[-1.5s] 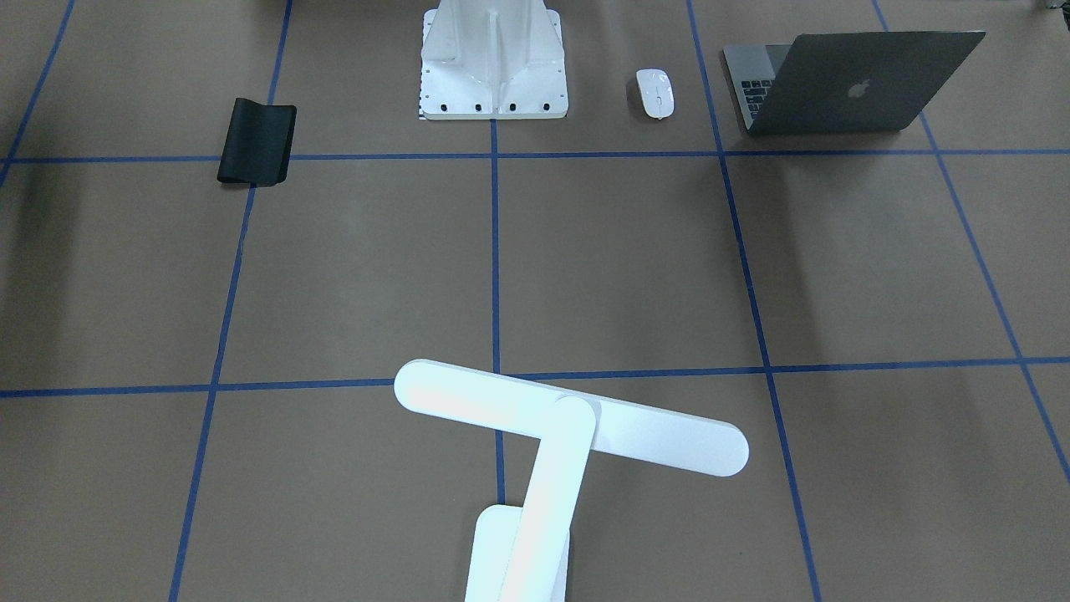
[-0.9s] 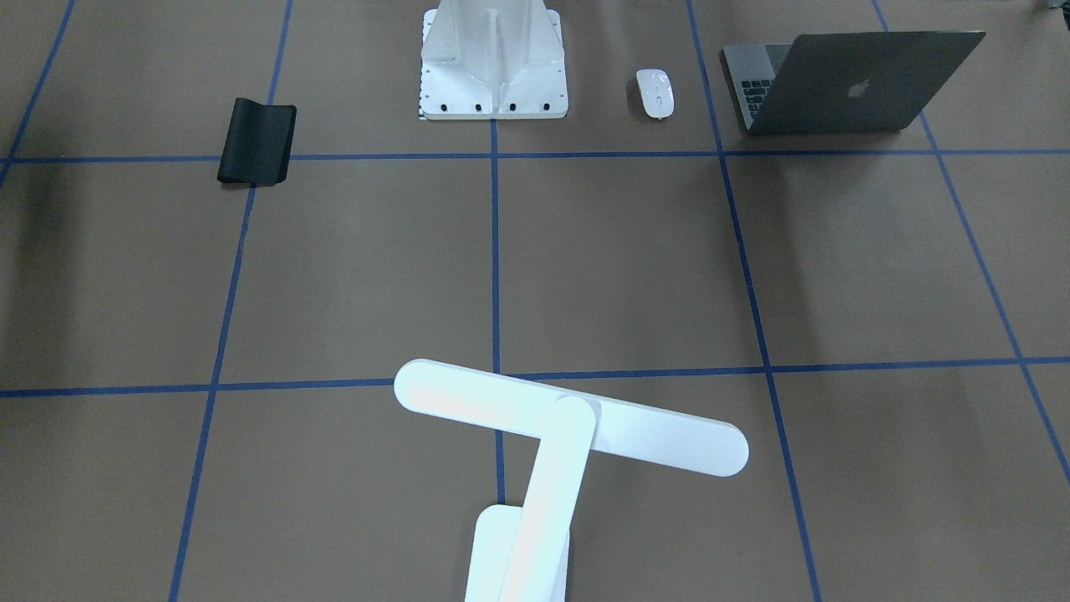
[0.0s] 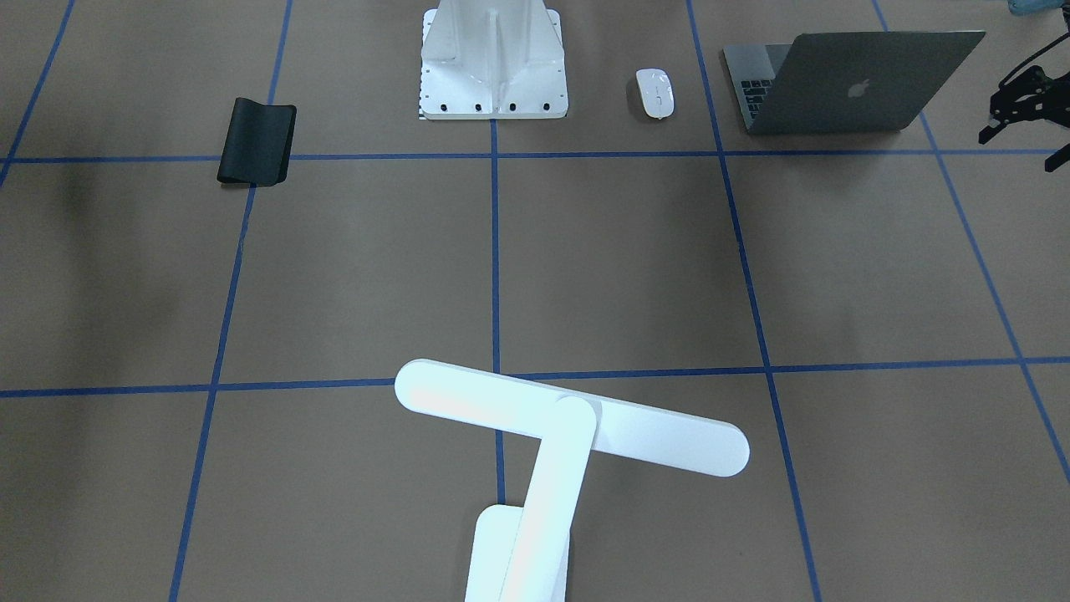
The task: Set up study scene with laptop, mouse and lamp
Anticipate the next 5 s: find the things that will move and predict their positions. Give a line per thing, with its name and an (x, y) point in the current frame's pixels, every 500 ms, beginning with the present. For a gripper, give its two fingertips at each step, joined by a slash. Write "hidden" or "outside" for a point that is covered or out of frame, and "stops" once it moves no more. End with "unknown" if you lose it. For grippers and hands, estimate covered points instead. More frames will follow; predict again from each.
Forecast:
robot's left gripper: (1044, 167)/(983, 140) (984, 118)/(929, 85) (924, 91)/(878, 49) (873, 80)/(838, 32) (852, 78)/(823, 27) (832, 73)/(809, 21) (823, 74)/(803, 22) (833, 77)/(816, 25) (842, 77)/(828, 31) (843, 75)/(835, 37) (841, 71)/(835, 44)
robot's right gripper: outside (16, 161)/outside (71, 135)/(5, 159) (80, 132)/(15, 156) (80, 133)/(15, 157) (81, 134)/(16, 158) (82, 135)/(16, 159) (80, 139)/(13, 163) (81, 140)/(14, 164) (81, 147)/(14, 170) (80, 149)/(14, 172)

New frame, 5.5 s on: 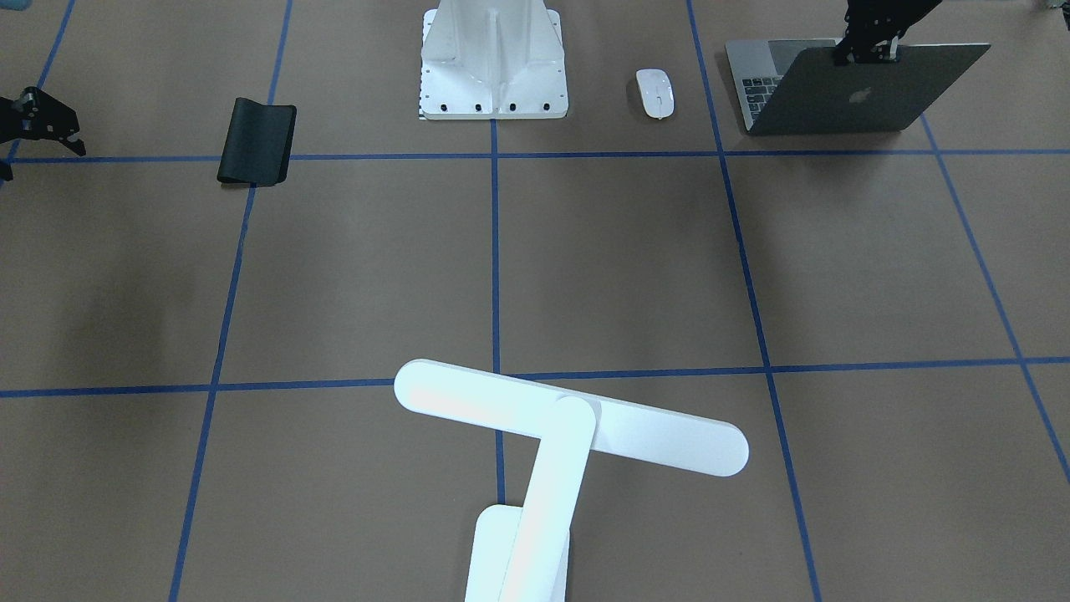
grey laptop: (844, 85) (846, 88) (848, 90) (851, 95) (859, 105) (841, 133) (822, 163) (796, 201) (762, 248) (731, 280) (701, 303)
robot's left gripper: (841, 66)/(838, 52) (843, 61)/(843, 59) (850, 63)/(849, 60) (870, 68)/(869, 66) (879, 73)/(878, 70) (868, 88)/(868, 86) (838, 123)/(837, 120) (792, 167)/(791, 165) (751, 218)/(750, 215) (706, 258)/(705, 255) (657, 286)/(657, 283)
robot's right gripper: (80, 150)/(13, 173) (80, 150)/(13, 173) (83, 153)/(16, 177) (85, 158)/(18, 182) (94, 169)/(26, 190) (101, 171)/(34, 189) (102, 171)/(36, 189) (103, 175)/(36, 193) (115, 170)/(51, 191) (120, 166)/(58, 187) (121, 166)/(59, 187)

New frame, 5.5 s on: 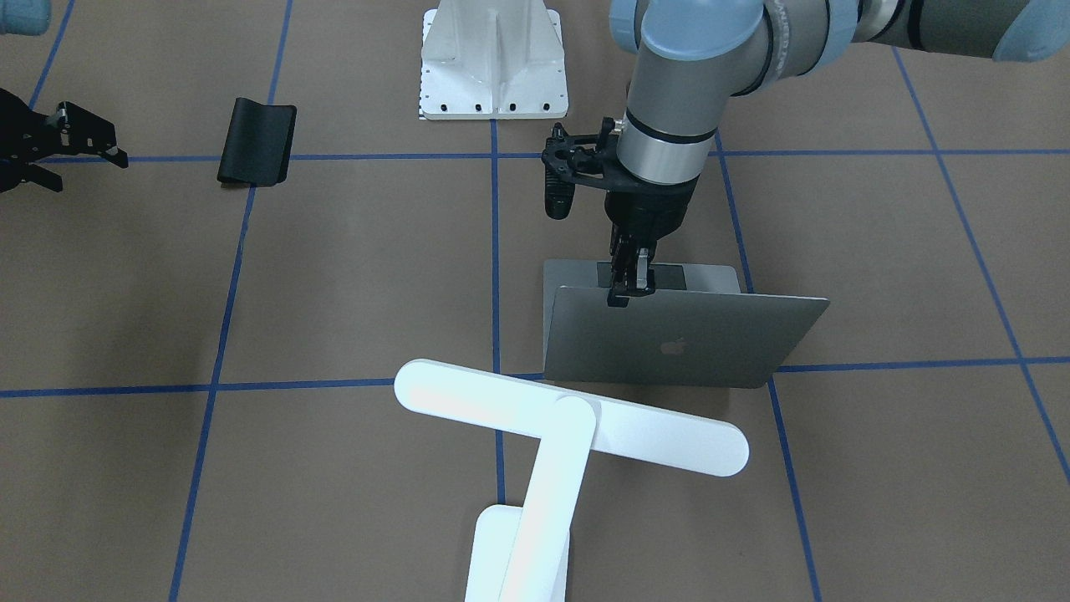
robot's left gripper: (617, 303)/(617, 300) (614, 316)/(614, 313) (613, 338)/(613, 335) (612, 343)/(611, 328) (614, 339)/(609, 293) (645, 304)/(630, 250) (679, 233)/(644, 179) (755, 160)/(703, 120) (775, 152)/(718, 125) stops
robot's right gripper: (124, 162)/(63, 184) (123, 163)/(63, 184) (124, 164)/(64, 186) (124, 165)/(64, 186) (125, 167)/(65, 189) (145, 162)/(87, 186) (191, 149)/(138, 172) (182, 135)/(133, 155) (217, 142)/(171, 157) (237, 140)/(192, 151) (255, 122)/(211, 134)

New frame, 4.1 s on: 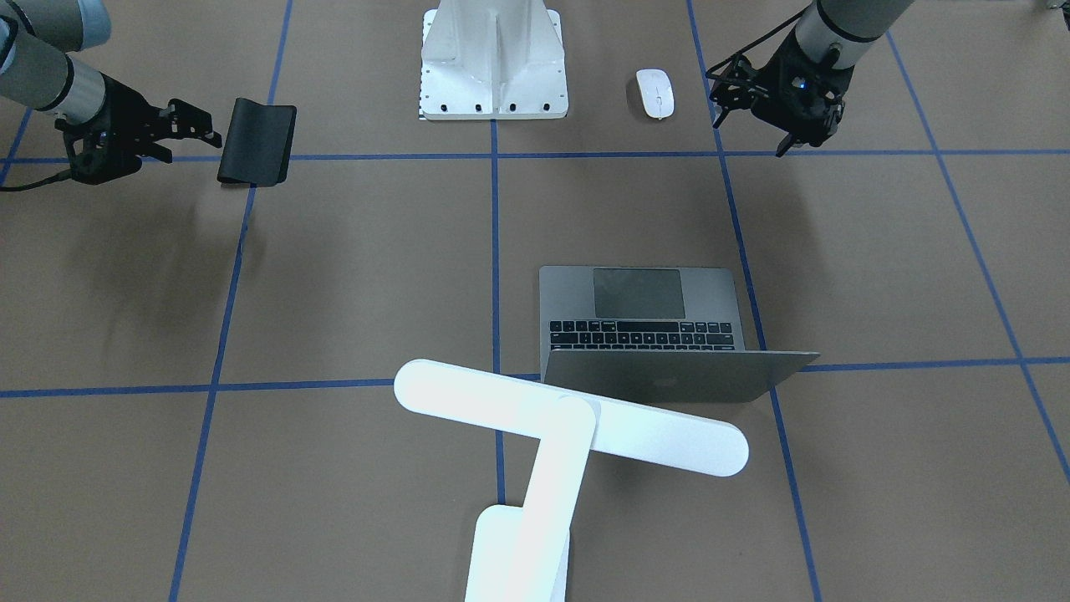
robot's right gripper: (219, 143)/(173, 157) (241, 138)/(195, 149) (256, 121)/(212, 133) (256, 121)/(215, 130) (256, 123)/(216, 132) (258, 122)/(221, 132) (255, 122)/(220, 131) stops

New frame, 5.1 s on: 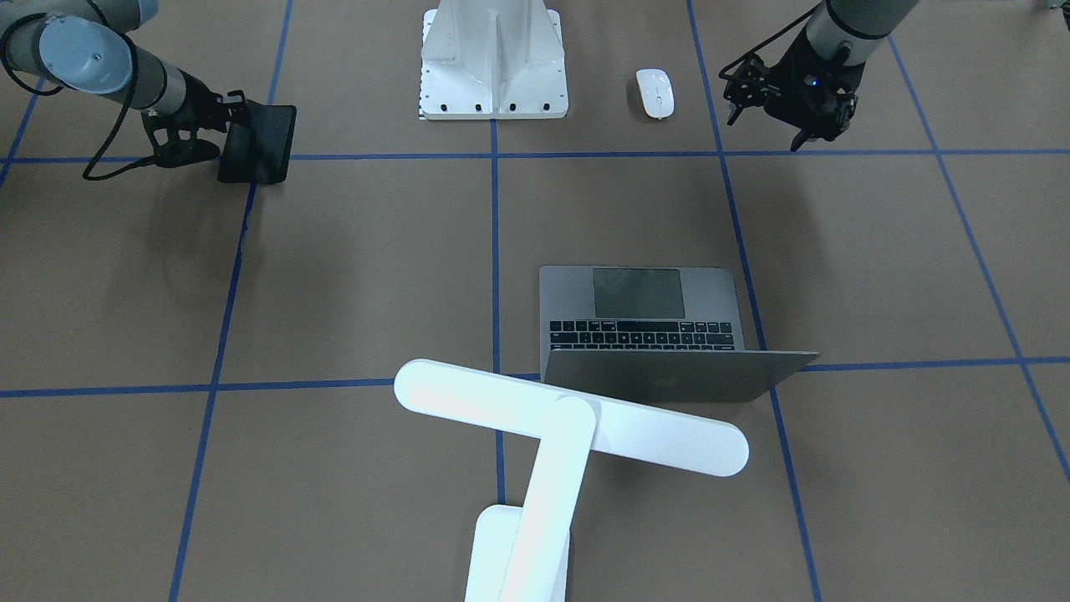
black mouse pad: (257, 142) (257, 142) (257, 142) (257, 143) (257, 144) (253, 149) (246, 158) (239, 166) (253, 187) (275, 212) (305, 243)
robot's left gripper: (790, 146)/(733, 122) (790, 146)/(733, 122) (790, 146)/(733, 122) (792, 146)/(735, 122) (792, 146)/(735, 121) (792, 146)/(735, 121) (793, 145)/(736, 121) (797, 138)/(740, 114) (805, 129)/(747, 105) stops
robot's right gripper: (247, 123)/(225, 127) (244, 123)/(224, 127) (242, 122)/(222, 126) (239, 123)/(225, 125) (236, 124)/(231, 125) (236, 124)/(235, 125) (238, 124)/(237, 124) (228, 130)/(227, 131) (220, 140)/(218, 140) (244, 149)/(241, 149) (298, 189)/(295, 190)

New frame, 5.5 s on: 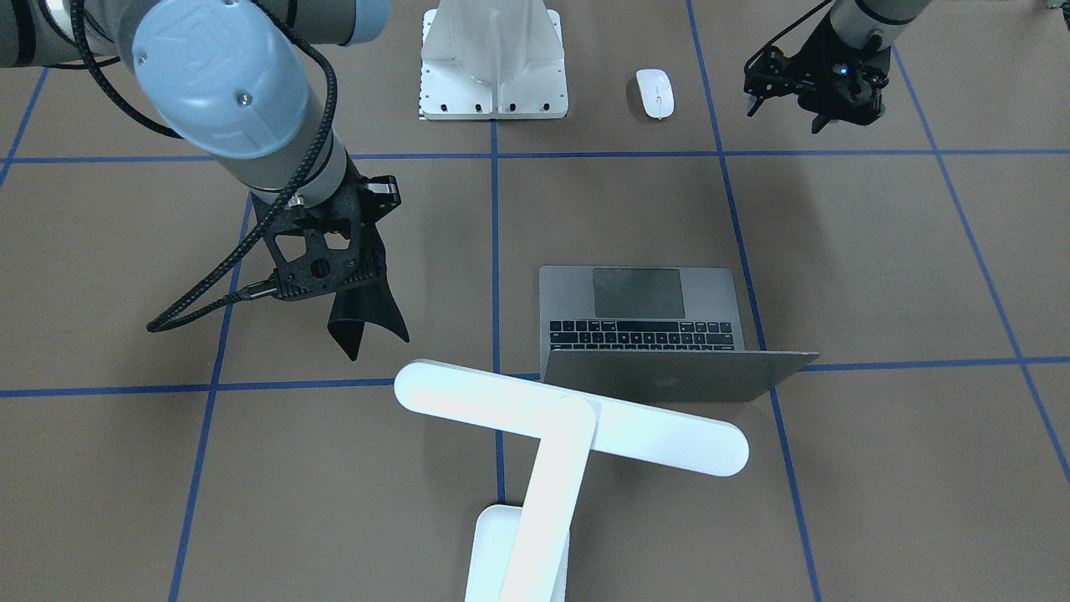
black mouse pad: (363, 293) (390, 314) (400, 321) stops
robot's left gripper: (811, 129)/(752, 112) (812, 130)/(753, 115) (813, 130)/(754, 117) (796, 120)/(738, 113) (744, 98)/(691, 97) (715, 75)/(664, 78) (702, 71)/(653, 74) (689, 77)/(641, 78) (687, 80)/(640, 79) (687, 85)/(639, 82) (689, 90)/(642, 87)
robot's right gripper: (352, 230)/(349, 230) (361, 227)/(353, 228) (383, 214)/(313, 232) (337, 240)/(262, 267) (292, 242)/(214, 270) (269, 217)/(191, 247) (241, 214)/(162, 242) (237, 212)/(158, 241) (240, 212)/(160, 241) (253, 211)/(175, 240) (263, 209)/(186, 239)

